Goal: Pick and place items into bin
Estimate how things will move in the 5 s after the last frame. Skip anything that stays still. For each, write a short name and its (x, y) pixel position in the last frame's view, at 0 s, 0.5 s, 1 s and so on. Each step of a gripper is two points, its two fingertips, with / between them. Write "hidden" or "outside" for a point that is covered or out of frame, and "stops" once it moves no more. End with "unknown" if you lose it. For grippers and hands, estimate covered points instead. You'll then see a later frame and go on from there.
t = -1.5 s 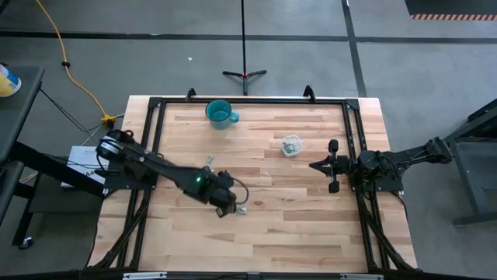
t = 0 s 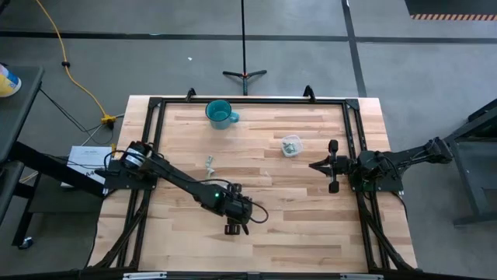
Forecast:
robot's left gripper: (243, 205)/(243, 217) (243, 208)/(242, 217) (246, 205)/(245, 208) (221, 187)/(220, 191) (217, 166)/(218, 178) (216, 147)/(222, 158) (204, 151)/(211, 162) (207, 156)/(210, 163) (218, 152)/(219, 153) (222, 182)/(223, 183) (209, 170)/(213, 184)

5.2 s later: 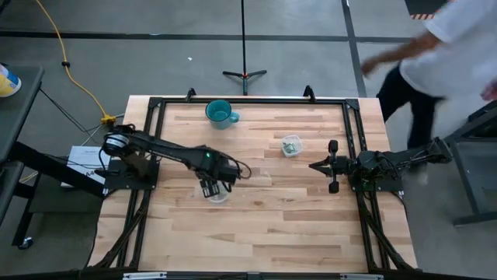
robot's left gripper: (205, 165)/(208, 177) (202, 157)/(205, 162) (202, 162)/(207, 173) (206, 164)/(211, 177) (205, 169)/(207, 173) (216, 162)/(216, 163) (216, 182)/(217, 184) (224, 164)/(227, 177) (218, 156)/(219, 162) (202, 158)/(202, 160) (200, 158)/(200, 161)

